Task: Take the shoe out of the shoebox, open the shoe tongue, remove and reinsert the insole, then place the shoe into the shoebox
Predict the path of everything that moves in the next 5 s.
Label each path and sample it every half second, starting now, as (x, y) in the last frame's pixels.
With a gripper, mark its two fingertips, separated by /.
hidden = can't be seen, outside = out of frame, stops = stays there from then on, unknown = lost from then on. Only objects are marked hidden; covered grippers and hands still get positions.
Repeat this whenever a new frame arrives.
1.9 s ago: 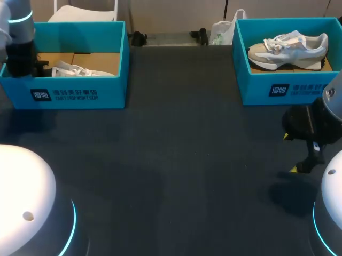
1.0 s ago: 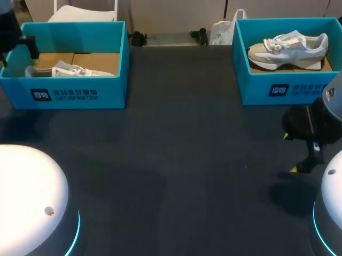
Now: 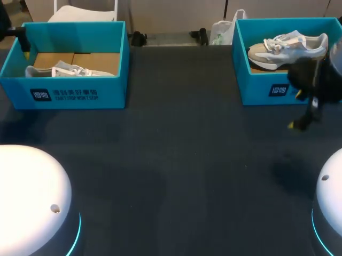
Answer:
robot's right gripper: (292, 129)/(298, 102) (284, 112)/(297, 90) (296, 71)/(319, 59) (294, 62)/(321, 53) (304, 41)/(330, 35) (305, 33)/(332, 27) (306, 31)/(332, 27) (308, 33)/(334, 29) (308, 39)/(332, 34) (311, 42)/(335, 38) (312, 46)/(336, 43)

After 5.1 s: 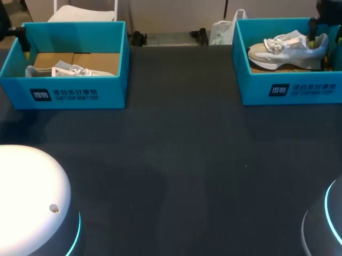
white and beige sneaker: (289, 52) (289, 52) (287, 52) (286, 51) (285, 51) (286, 51) (284, 50) (285, 42) (287, 31) (288, 24) (290, 27)
robot's right gripper: (313, 47)/(335, 43) (312, 50)/(331, 48) (314, 53)/(327, 52) (310, 53)/(327, 51) (307, 56)/(328, 54) (310, 57)/(323, 57) (316, 56)/(321, 56) (319, 44)/(324, 44) (322, 25)/(329, 24) (328, 17)/(335, 15) (331, 23)/(337, 22)

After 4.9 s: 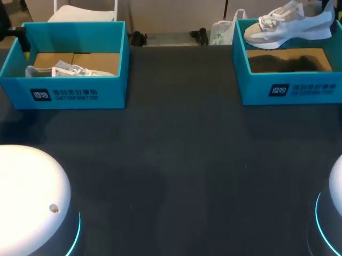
white and beige sneaker: (290, 25) (291, 36) (287, 27) (283, 18) (279, 9) (281, 11) (275, 22) (256, 46) (239, 66) (224, 84) (215, 102)
robot's right gripper: (331, 22)/(337, 20) (332, 32)/(337, 31) outside (341, 13)/outside (325, 7)/(331, 6) (330, 10)/(335, 9) (325, 24)/(331, 24) (316, 42)/(322, 41) (293, 60)/(300, 60) (279, 83)/(286, 82) (269, 102)/(275, 102)

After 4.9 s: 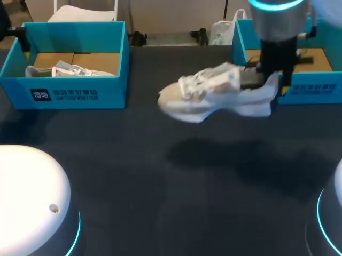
white and beige sneaker: (220, 94) (199, 133) (194, 144) (190, 154) (185, 161) (180, 168) (177, 172) stops
robot's right gripper: (275, 93)/(281, 92) (253, 131)/(259, 130) (249, 138)/(255, 138) (239, 153)/(244, 152) (229, 164)/(235, 164) (226, 172)/(231, 172) (221, 174)/(235, 174) (211, 165)/(241, 166) (216, 158)/(247, 154) (231, 162)/(255, 152) (246, 167)/(259, 153)

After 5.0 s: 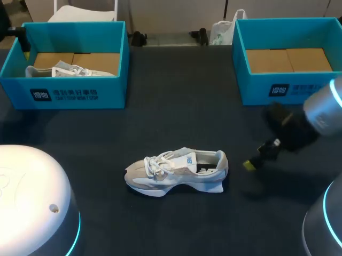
robot's right gripper: (246, 167)/(259, 153) (259, 172)/(260, 154) (261, 181)/(262, 159) (258, 181)/(262, 159) (249, 182)/(253, 159) (240, 184)/(242, 160) (228, 183)/(229, 159) (220, 185)/(220, 160) (215, 185)/(214, 160) (210, 186)/(209, 162) (206, 187)/(205, 163)

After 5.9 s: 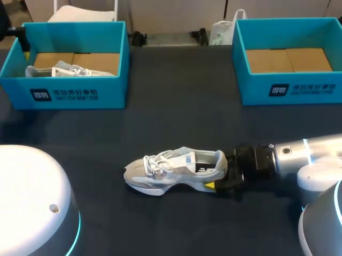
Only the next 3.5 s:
robot's left gripper: (26, 58)/outside (35, 58)/(5, 64) (40, 62)/(14, 75) (48, 73)/(32, 91) (58, 82)/(55, 100) (64, 90)/(74, 107) (90, 106)/(107, 120) (94, 113)/(116, 126)

